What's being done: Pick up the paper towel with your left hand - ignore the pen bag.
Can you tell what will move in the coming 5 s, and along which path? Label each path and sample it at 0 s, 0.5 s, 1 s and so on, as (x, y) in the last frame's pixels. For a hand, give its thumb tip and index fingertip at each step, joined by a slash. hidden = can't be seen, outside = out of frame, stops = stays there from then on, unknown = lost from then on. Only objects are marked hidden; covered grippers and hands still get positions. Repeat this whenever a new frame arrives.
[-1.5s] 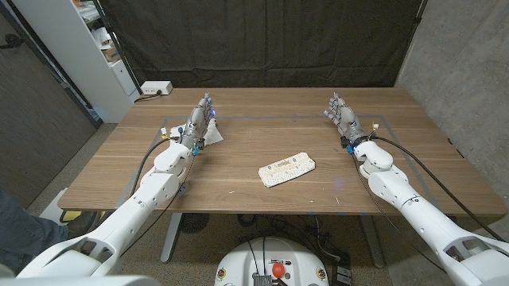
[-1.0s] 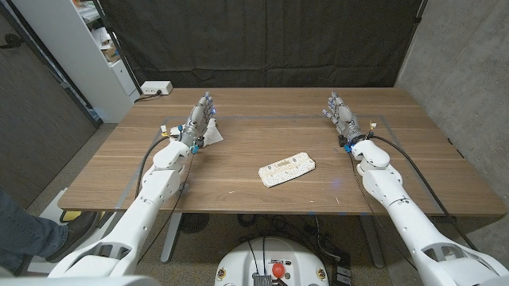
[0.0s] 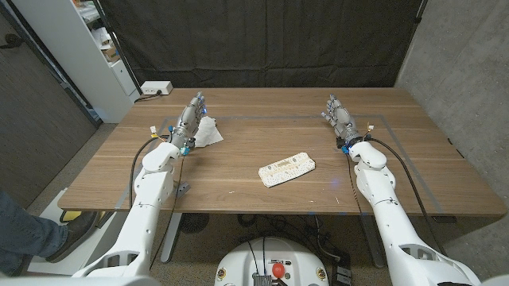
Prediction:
left robot hand: (203, 105)/(200, 92) (198, 103)/(196, 92) (194, 101)/(193, 93) (190, 99)/(190, 93) (188, 98)/(187, 93) (185, 97)/(185, 93) (184, 95)/(181, 91) (185, 93)/(179, 89) (188, 95)/(180, 88) (190, 96)/(180, 88) (192, 97)/(181, 87)

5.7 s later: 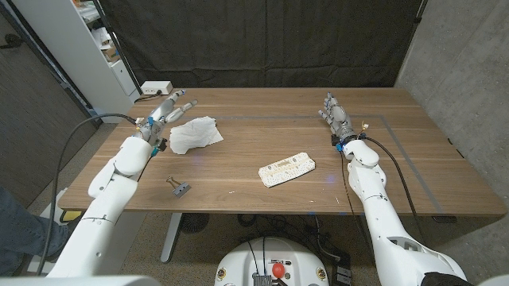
left robot hand: (196, 102)/(185, 91) (199, 104)/(186, 91) (200, 110)/(185, 92) (200, 113)/(185, 93) (200, 118)/(187, 96) (199, 122)/(188, 100) (198, 124)/(189, 103) (198, 126)/(190, 106) (200, 130)/(191, 111) (202, 135)/(195, 116) (203, 140)/(195, 121)

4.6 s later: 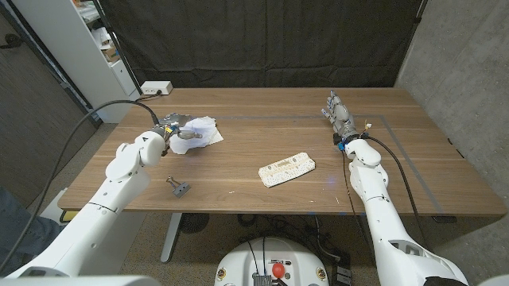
left robot hand: (202, 136)/(196, 118) (203, 141)/(195, 122) (204, 143)/(196, 125) (205, 146)/(196, 128) (206, 148)/(197, 132) (206, 149)/(198, 135) (204, 147)/(200, 137) (201, 144)/(202, 137) stops

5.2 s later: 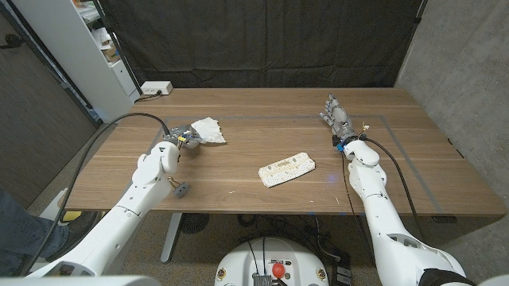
white paper towel: (201, 132) (200, 132) (200, 132) (200, 131) (200, 131) (199, 129) (197, 126) (196, 123) (195, 119) (195, 115) (195, 110)
left robot hand: (200, 142)/(202, 140) (198, 139)/(200, 137) (196, 137)/(197, 134) (195, 134)/(197, 131) (194, 131)/(196, 128) (193, 127)/(195, 125) (192, 124)/(194, 121) (191, 120)/(193, 116) (190, 114)/(191, 110) (189, 108)/(190, 104) (189, 102)/(190, 98)

